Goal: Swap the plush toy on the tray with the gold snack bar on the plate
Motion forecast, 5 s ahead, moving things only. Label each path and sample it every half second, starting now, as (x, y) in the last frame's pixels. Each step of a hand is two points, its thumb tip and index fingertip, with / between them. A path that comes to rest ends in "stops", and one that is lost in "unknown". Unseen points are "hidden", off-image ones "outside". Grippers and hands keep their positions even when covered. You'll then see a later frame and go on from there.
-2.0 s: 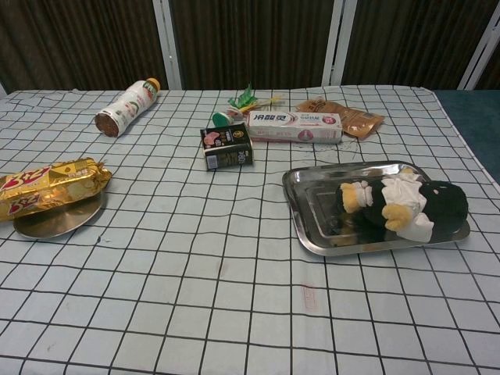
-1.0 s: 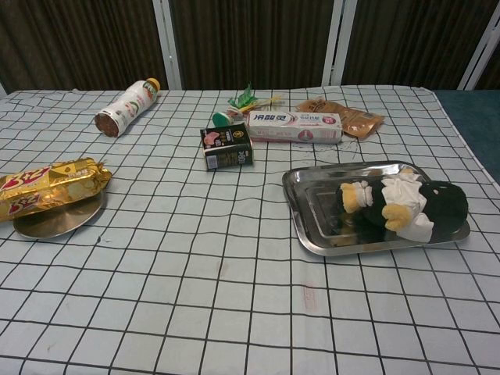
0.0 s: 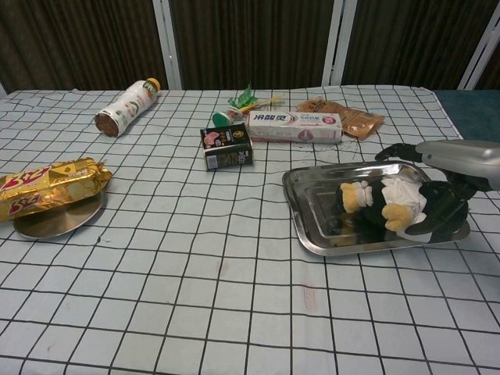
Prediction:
black and white plush toy: (405, 206) (404, 201) (362, 182) (266, 158) (217, 170) (206, 183) stops
right robot hand: (405, 231)/(375, 159) (394, 223)/(371, 168) (346, 202)/(332, 151) (254, 180)/(241, 128) (212, 191)/(199, 135) (277, 195)/(246, 113) (473, 198)/(439, 95) outside outside outside outside

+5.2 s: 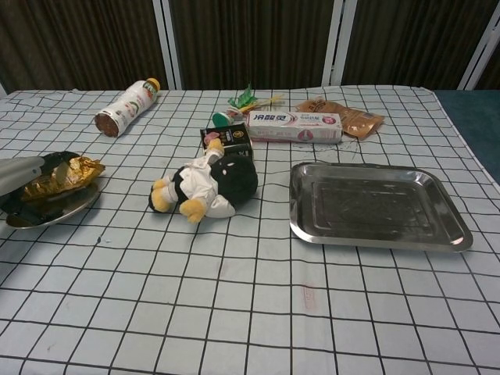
black and white plush toy: (206, 183) (206, 183) (206, 183) (206, 183) (206, 183) (206, 183) (206, 183) (207, 183) (206, 181) (198, 173) (144, 170)
gold snack bar: (42, 183) (37, 177) (65, 185) (136, 227) (181, 250) (184, 257) (184, 262) stops
round metal plate: (52, 203) (55, 220) stops
left robot hand: (59, 206)/(80, 158) (59, 180)/(70, 147) (89, 184)/(106, 144) (160, 228)/(182, 180) (204, 255)/(227, 208) (191, 242)/(219, 183) (179, 218)/(208, 153) (183, 203)/(209, 144) (189, 206)/(214, 151) (184, 197)/(203, 145) (130, 189)/(147, 141)

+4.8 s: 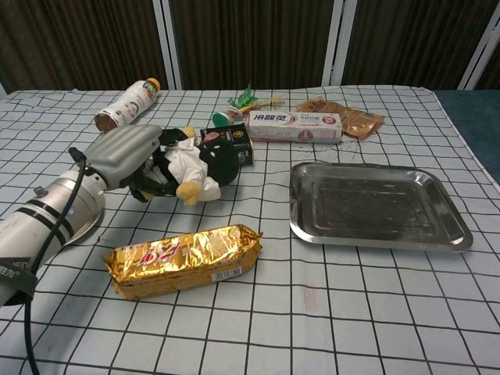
black and white plush toy: (188, 167) (78, 173) (39, 180) (42, 189) (45, 198) stops
gold snack bar: (184, 262) (184, 262) (184, 262) (184, 262) (184, 262) (184, 262) (184, 262) (184, 262) (185, 259) (209, 237) (313, 176)
left robot hand: (177, 186)/(190, 138) (61, 194)/(82, 144) (20, 201)/(41, 151) (3, 201)/(36, 143) (0, 191)/(22, 129) outside outside outside outside outside outside
right robot hand: outside outside outside outside outside outside (434, 235)/(366, 135) (305, 270)/(246, 183) (244, 293)/(208, 230) (252, 259)/(242, 211) (337, 190)/(334, 144)

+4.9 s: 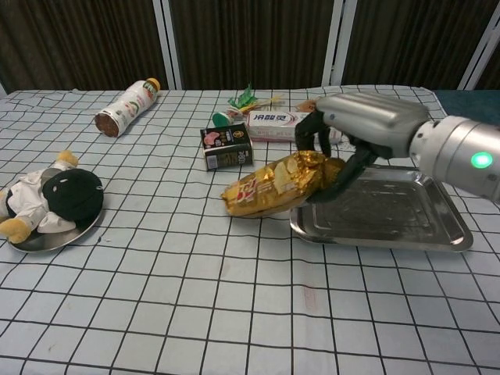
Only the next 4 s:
gold snack bar: (281, 184) (415, 152) (448, 148) (457, 166) (437, 177) (409, 197) stops
rectangular metal tray: (378, 206) (394, 206) stops
right robot hand: (308, 199)/(303, 153) (430, 162)/(434, 117) (455, 159)/(468, 117) (459, 173)/(473, 136) (435, 189)/(438, 152) (441, 198)/(412, 111) outside outside outside

